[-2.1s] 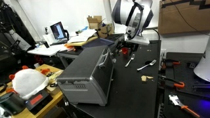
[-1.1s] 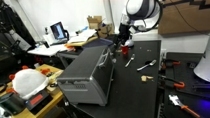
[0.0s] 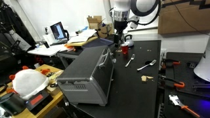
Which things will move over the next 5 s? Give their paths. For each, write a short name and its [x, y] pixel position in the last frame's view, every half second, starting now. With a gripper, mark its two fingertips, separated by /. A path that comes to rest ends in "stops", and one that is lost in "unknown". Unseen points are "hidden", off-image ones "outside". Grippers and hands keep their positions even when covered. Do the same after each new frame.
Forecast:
gripper: [119, 40]/[116, 46] [119, 40]/[117, 46] [119, 40]/[118, 47] [116, 44]/[115, 51] [115, 46]/[115, 54] [114, 49]/[115, 57] [114, 49]/[115, 57] [114, 50]/[115, 58] [115, 51]/[116, 59] [115, 54]/[116, 59] [112, 50]/[114, 59]

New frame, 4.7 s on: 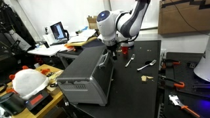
gripper: [114, 53]/[115, 60] [112, 50]/[114, 58] [113, 54]/[114, 57] [114, 56]/[114, 57] [114, 56]/[114, 57] [114, 56]/[114, 57] [114, 56]/[114, 57] [114, 56]/[114, 57] [115, 58]/[115, 59] [115, 59]/[115, 59] [113, 55]/[112, 59]

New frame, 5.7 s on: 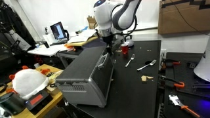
gripper: [111, 47]/[110, 55] [112, 51]/[111, 56] [113, 54]/[113, 55] [113, 54]/[113, 55] [114, 54]/[113, 54] [114, 54]/[114, 55] [114, 55]/[114, 55] [115, 58]/[114, 57] [117, 52]/[113, 52] [120, 42]/[118, 45] [121, 35]/[120, 38]

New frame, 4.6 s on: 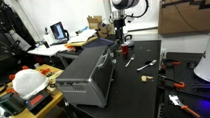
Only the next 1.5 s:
gripper: [121, 40]/[119, 43] [121, 34]/[120, 37] [122, 30]/[121, 33] [123, 26]/[122, 29]

